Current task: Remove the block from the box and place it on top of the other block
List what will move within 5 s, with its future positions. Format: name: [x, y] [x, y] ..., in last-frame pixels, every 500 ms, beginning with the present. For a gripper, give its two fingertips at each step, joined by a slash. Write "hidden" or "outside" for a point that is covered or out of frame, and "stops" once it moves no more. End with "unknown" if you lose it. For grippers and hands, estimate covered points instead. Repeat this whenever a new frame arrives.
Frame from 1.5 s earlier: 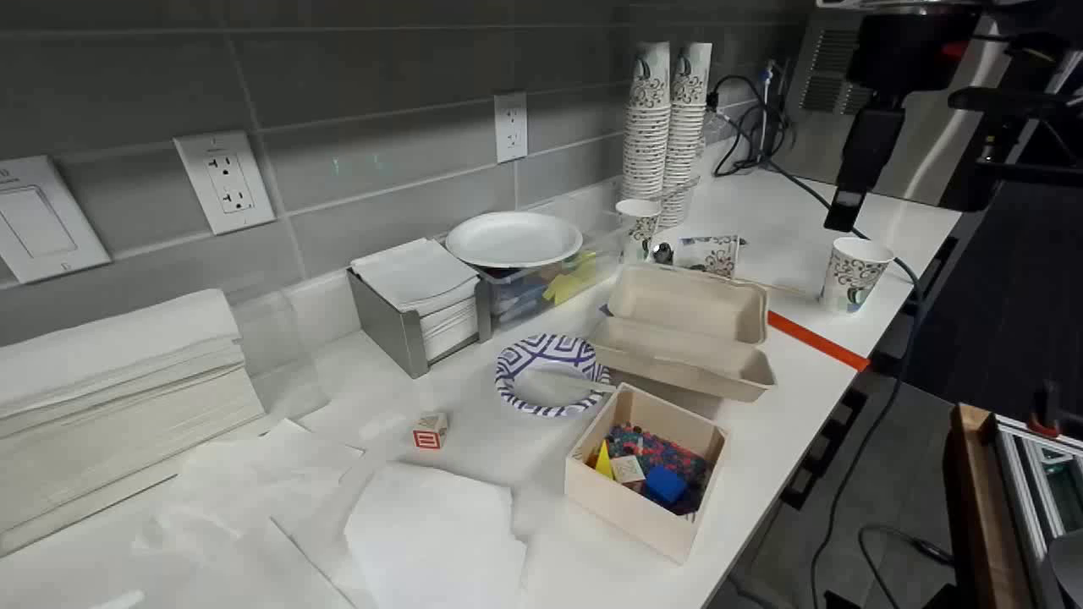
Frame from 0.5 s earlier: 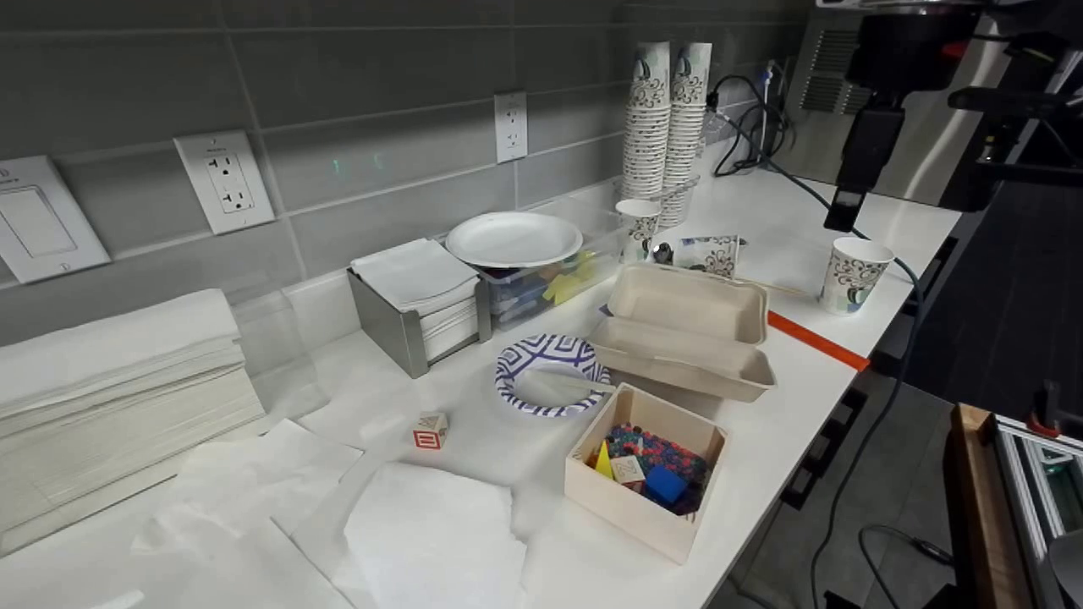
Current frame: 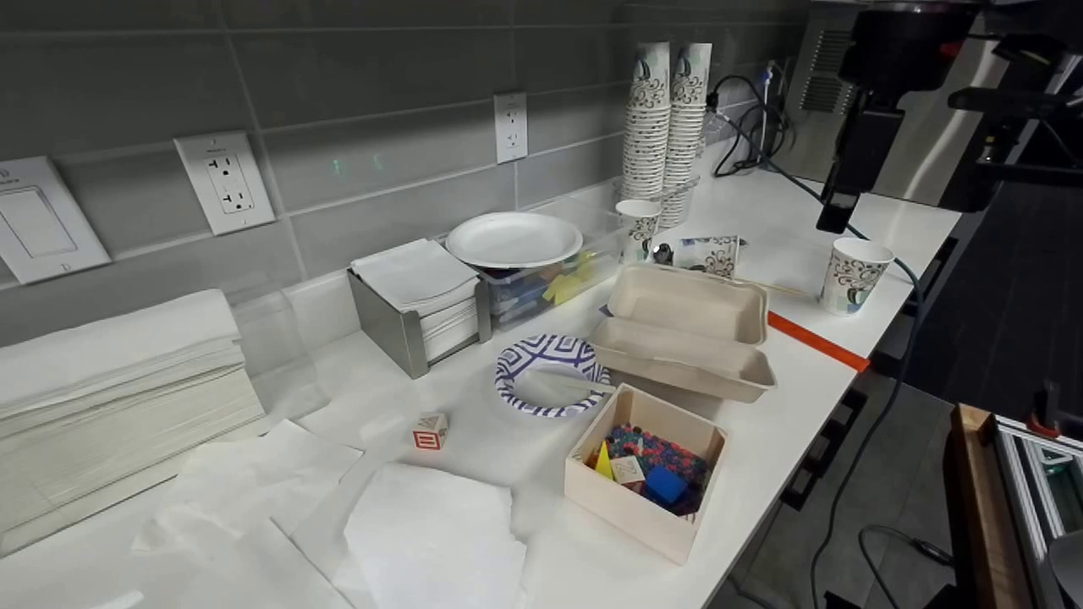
wooden letter block: [628, 472] [628, 472] [628, 472] [628, 472] [628, 472] [623, 470] [622, 469] [633, 456] [665, 412] [667, 378] [548, 385]
gripper: [830, 200]/[828, 229] [750, 240]/[780, 294] [669, 335]/[718, 400] [659, 403]/[705, 468] [642, 440]/[665, 483] [621, 456]/[634, 488] [613, 441]/[632, 489] [617, 459]/[628, 486] [656, 423]/[667, 447] [673, 342]/[685, 364] [564, 358]/[564, 380]

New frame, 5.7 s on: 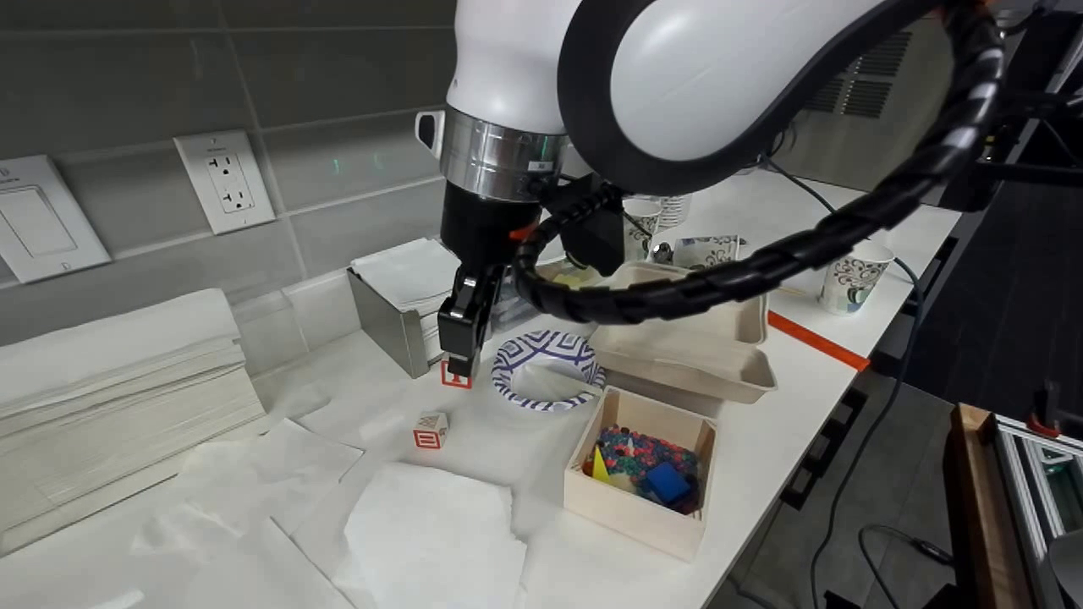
wooden letter block: [459, 370] [446, 383] [433, 396] [421, 407] [414, 413] [425, 411] stops
gripper: [471, 348]/[461, 369] [468, 350]/[459, 370] [456, 375]/[447, 395] [431, 385]/[421, 406] [423, 392]/[412, 412] [428, 390]/[418, 410] [435, 391]/[425, 411] [434, 392]/[424, 413] [435, 395]/[425, 415] [438, 377]/[417, 421] [460, 341]/[430, 397]

